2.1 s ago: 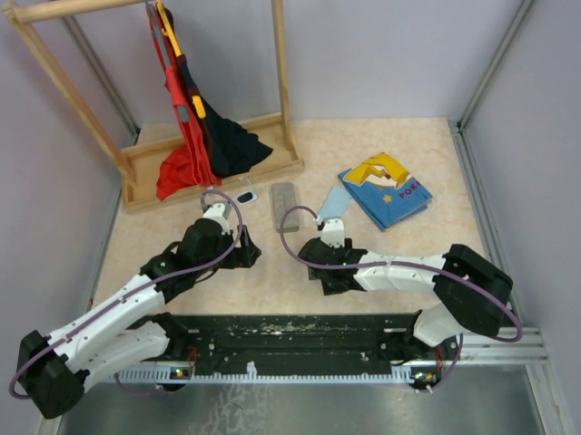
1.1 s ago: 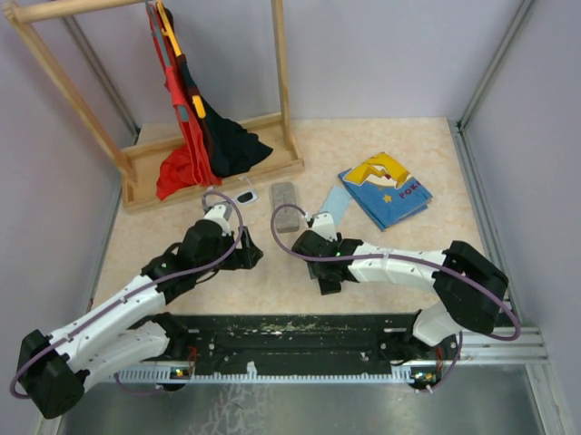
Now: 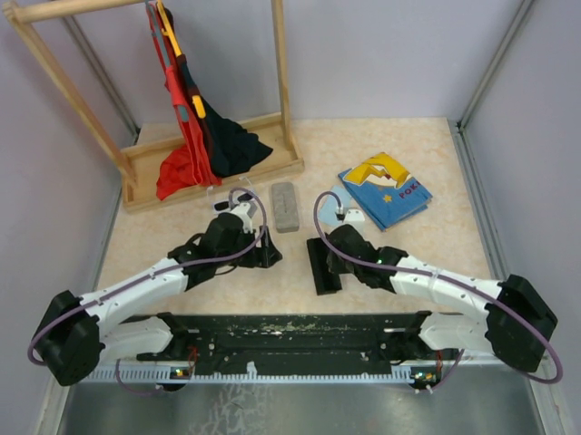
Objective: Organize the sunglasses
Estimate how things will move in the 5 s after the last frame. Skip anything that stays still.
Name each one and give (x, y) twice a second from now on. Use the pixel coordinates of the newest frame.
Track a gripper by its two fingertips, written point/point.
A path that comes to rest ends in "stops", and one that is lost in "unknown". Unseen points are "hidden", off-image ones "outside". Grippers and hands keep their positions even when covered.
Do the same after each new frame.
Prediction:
black glasses case: (324, 266) (323, 270) (321, 273) (320, 274) (319, 276) (316, 274) (308, 269) (302, 266) (302, 266) (298, 262) (295, 259)
robot's left gripper: (261, 255)/(281, 257) (291, 257)/(312, 262) (299, 265)/(312, 269) (300, 267)/(307, 270) (300, 267)/(306, 270) (293, 259)/(300, 262) (284, 241)/(300, 250) (250, 248)/(268, 253) (236, 253)/(255, 256) (239, 255)/(257, 258) (257, 248)/(276, 252)
robot's right gripper: (329, 259)/(332, 259) (341, 265)/(341, 265) (339, 270)/(339, 270) (340, 276)/(340, 276) (341, 279)/(341, 279) (335, 287)/(337, 287) (338, 268)/(347, 269) (316, 240)/(328, 232) (310, 242)/(316, 236) (312, 238)/(313, 238) (310, 242)/(316, 241)

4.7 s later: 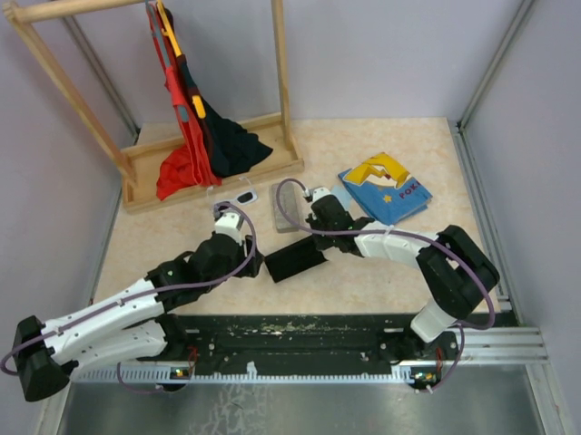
black glasses case: (295, 259) (295, 258) (295, 257) (296, 257) (296, 256) (294, 251) (291, 246) stops
robot's left gripper: (244, 253)/(263, 257) (269, 249)/(285, 254) (282, 263)/(296, 269) (280, 275)/(292, 280) (272, 272)/(287, 278) (262, 250)/(281, 256) (234, 246)/(255, 247) (224, 244)/(245, 242) stops
robot's right gripper: (315, 240)/(316, 240) (312, 244)/(317, 242) (316, 245)/(317, 245) (319, 246)/(319, 246) (320, 246)/(321, 246) (321, 241)/(322, 241) (311, 234)/(317, 233) (321, 223)/(331, 222) (341, 220)/(352, 219) (334, 213)/(343, 213) (334, 217)/(342, 216)

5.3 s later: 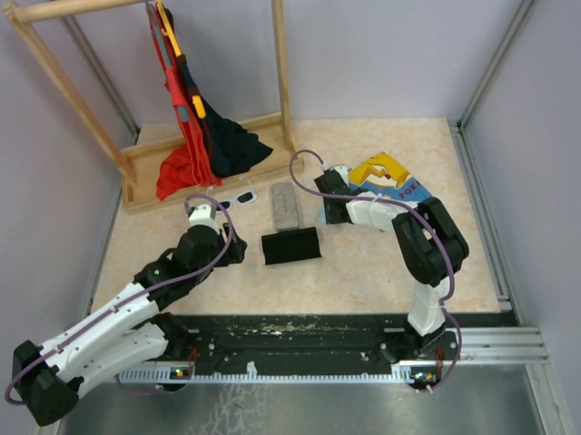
light blue cleaning cloth: (334, 206) (336, 207) (335, 207) (335, 207) (335, 207) (344, 210) (363, 231) (366, 247) (353, 260) (340, 279) (340, 279)
robot's left gripper: (224, 245)/(245, 243) (225, 245)/(245, 243) (231, 247)/(250, 247) (225, 245)/(245, 245) (226, 246)/(246, 246) (226, 246)/(246, 246) (229, 247)/(248, 248) (234, 249)/(252, 250) (237, 252)/(254, 253) (239, 255)/(256, 257) (240, 257)/(257, 258)
robot's right gripper: (334, 218)/(340, 217) (345, 218)/(345, 217) (357, 218)/(365, 218) (335, 212)/(344, 211) (336, 215)/(341, 215) (345, 217)/(345, 217) (377, 226)/(377, 226) (362, 245)/(362, 245) (331, 281)/(341, 282) (346, 249)/(356, 249) (342, 261)/(350, 259)

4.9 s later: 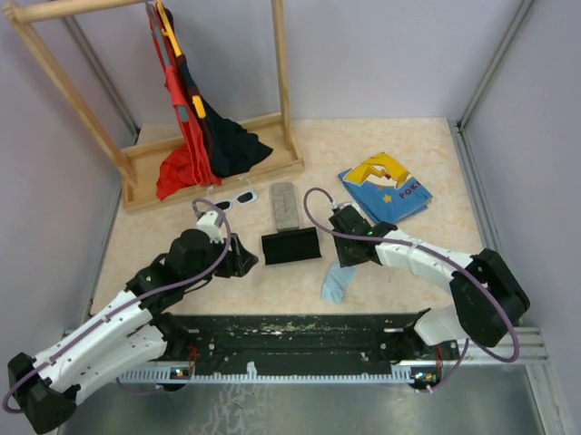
light blue cleaning cloth: (340, 279) (340, 279) (342, 278) (344, 276) (346, 275) (340, 274) (339, 274) (339, 274) (339, 274) (332, 276) (320, 279)
robot's left gripper: (240, 257)/(257, 258) (241, 258)/(257, 260) (242, 259)/(258, 260) (244, 258)/(260, 260) (245, 258)/(261, 260) (247, 263)/(262, 264) (248, 263)/(263, 264) (258, 267)/(272, 269) (265, 267)/(279, 270) (277, 261)/(289, 267) (290, 261)/(300, 271)
robot's right gripper: (343, 261)/(351, 259) (343, 265)/(351, 262) (347, 268)/(352, 267) (364, 260)/(364, 260) (330, 264)/(334, 263) (324, 264)/(330, 263) (324, 273)/(331, 270) (360, 271)/(369, 273) (360, 277)/(369, 281) (350, 272)/(350, 272) (320, 273)/(320, 273)

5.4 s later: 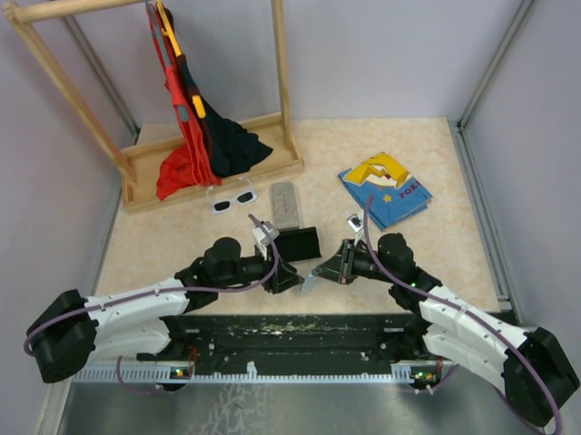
light blue cleaning cloth: (310, 282) (310, 282) (311, 281) (311, 285) (312, 286) (300, 274) (294, 274) (302, 283) (305, 280) stops
robot's left gripper: (298, 272)/(304, 280) (303, 274)/(306, 278) (303, 274)/(307, 279) (306, 276)/(309, 281) (309, 278)/(310, 280) (301, 273)/(301, 273) (289, 265)/(289, 265) (315, 288)/(315, 288) (318, 278)/(318, 278) (313, 280)/(316, 282) (312, 281)/(315, 283)
robot's right gripper: (312, 271)/(312, 271) (311, 271)/(311, 271) (311, 271)/(311, 271) (311, 271)/(311, 271) (310, 271)/(311, 271) (313, 269)/(317, 269) (331, 259)/(337, 259) (336, 264)/(342, 264) (343, 271)/(350, 273) (337, 283)/(345, 286) (335, 282)/(342, 284)

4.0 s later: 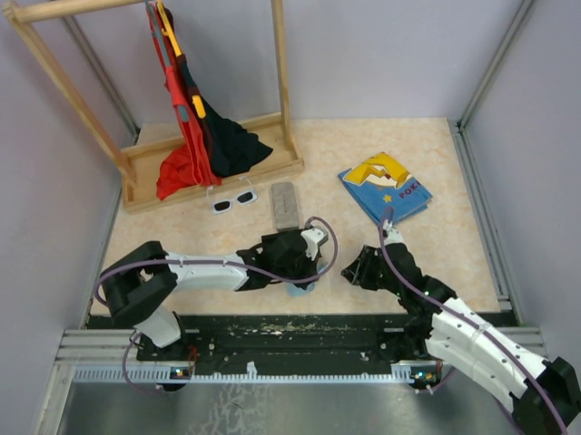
robot's left gripper: (318, 278)/(318, 278) (313, 281)/(316, 283) (312, 281)/(315, 283) (303, 276)/(308, 280) (298, 284)/(305, 293) (300, 285)/(304, 291) (303, 291)/(303, 291) (313, 283)/(316, 287) (319, 282)/(324, 288) (319, 285)/(324, 291) (320, 286)/(320, 286)
robot's right gripper: (342, 272)/(350, 273) (337, 284)/(345, 286) (335, 282)/(342, 284) (337, 281)/(343, 282) (336, 280)/(342, 282) (336, 280)/(343, 282) (338, 278)/(344, 280) (341, 278)/(347, 280) stops

